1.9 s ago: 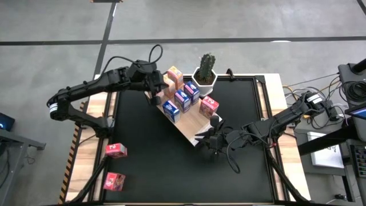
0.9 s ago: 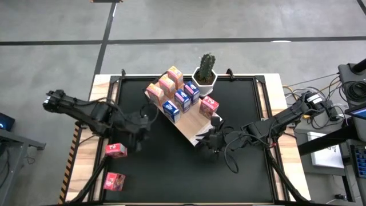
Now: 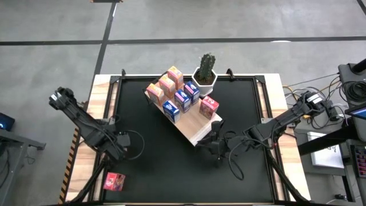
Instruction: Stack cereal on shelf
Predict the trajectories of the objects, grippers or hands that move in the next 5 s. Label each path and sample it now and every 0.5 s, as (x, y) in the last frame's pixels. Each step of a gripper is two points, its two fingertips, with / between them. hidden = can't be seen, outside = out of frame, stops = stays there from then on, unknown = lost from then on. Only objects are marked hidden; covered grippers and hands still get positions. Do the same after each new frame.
red cereal box: hidden hidden hidden (134, 157) (167, 155) (183, 138) (197, 124) (199, 126) (199, 125) (197, 124) (196, 123)
left gripper: (122, 148)/(110, 156) (120, 148)/(112, 155) (120, 150)/(113, 156) (136, 154)/(131, 161) (167, 151)/(164, 159) (183, 134)/(181, 142) (197, 120)/(195, 129) (199, 122)/(196, 130) (199, 121)/(196, 130) (198, 120)/(195, 129) (195, 120)/(192, 129)
right gripper: (197, 141)/(197, 145) (197, 141)/(197, 145) (198, 143)/(198, 146) (202, 145)/(202, 149) (206, 146)/(206, 150) stops

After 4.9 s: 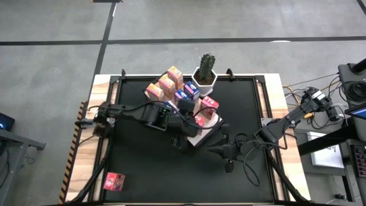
red cereal box: (196, 123) (196, 123) (196, 124) (196, 124) (196, 123) (196, 122) (197, 120) (198, 119) (199, 118) (200, 116) (201, 116)
left gripper: (197, 119)/(194, 129) (186, 122)/(184, 132) (175, 125)/(175, 136) (165, 126)/(166, 138) (161, 123)/(161, 134) (156, 119)/(157, 131) stops
right gripper: (207, 146)/(207, 151) (204, 138)/(204, 142) (202, 129)/(201, 133) (199, 122)/(198, 125) (195, 119)/(195, 123) (191, 117)/(191, 121) (192, 115)/(192, 119) (194, 118)/(194, 122) (196, 120)/(196, 123) (197, 118)/(197, 122) (199, 118)/(198, 122)

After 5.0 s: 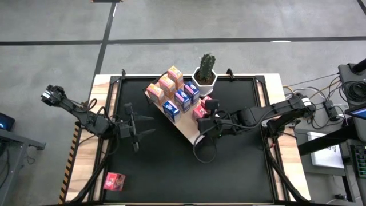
right gripper: (199, 118)/(198, 122) (197, 116)/(197, 119) (196, 113)/(196, 117) (194, 110)/(194, 114) (194, 109)/(194, 113) (196, 110)/(195, 114) (198, 113)/(198, 117) (201, 116)/(200, 119) (203, 117)/(202, 120) (203, 117)/(202, 120) (203, 120)/(202, 124)

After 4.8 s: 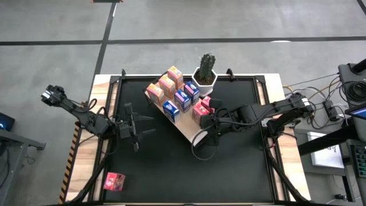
red cereal box: (114, 182) (114, 182) (114, 182) (114, 182) hidden (114, 182) (114, 182) (119, 181) (139, 178) (161, 169) (175, 150)
left gripper: (154, 118)/(156, 130) (149, 128)/(147, 138) (144, 137)/(138, 147) (136, 153)/(126, 162) (124, 175)/(113, 182) (118, 179)/(108, 186) (117, 179)/(109, 187) (120, 178)/(114, 186) (137, 175)/(133, 183) (159, 165)/(156, 174) (174, 146)/(172, 154)
right gripper: (203, 117)/(202, 120) (204, 126)/(203, 129) (205, 135)/(205, 138) (206, 142)/(206, 144) (208, 145)/(208, 147) (209, 151)/(209, 152) stops

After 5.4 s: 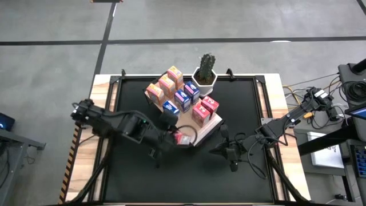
red cereal box: (181, 139) (187, 130) (190, 126) stops
left gripper: (181, 135)/(178, 143) (187, 126)/(184, 134) (190, 122)/(188, 130) (190, 123)/(188, 131) (190, 123)/(187, 131) (191, 121)/(188, 132) (188, 125)/(184, 136) (182, 134)/(179, 145) (180, 139)/(177, 145) (181, 136)/(180, 139) (181, 134)/(181, 137)
right gripper: (209, 151)/(209, 152) (209, 150)/(209, 152) (209, 150)/(209, 152) (209, 150)/(209, 152) (209, 150)/(209, 152) (209, 150)/(209, 152) (209, 148)/(209, 150) (208, 143)/(207, 145) (207, 132)/(206, 134) (203, 123)/(202, 125) (200, 116)/(200, 118)

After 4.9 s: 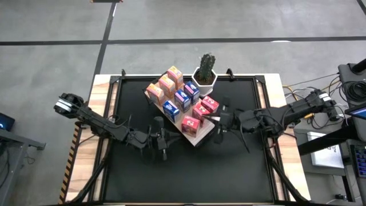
left gripper: (181, 134)/(181, 137) (181, 133)/(181, 136) (181, 133)/(181, 136) (181, 132)/(181, 135) (181, 132)/(181, 134) (181, 131)/(181, 133) (180, 131)/(180, 133) (173, 129)/(174, 131) (162, 121)/(162, 123) stops
right gripper: (202, 115)/(202, 117) (194, 122)/(194, 124) (188, 121)/(188, 124) (191, 121)/(191, 123) (194, 120)/(194, 123) (196, 120)/(196, 122) (198, 120)/(198, 123) (202, 128)/(202, 130) (199, 135)/(199, 137) (196, 131)/(196, 132) (202, 127)/(202, 128)

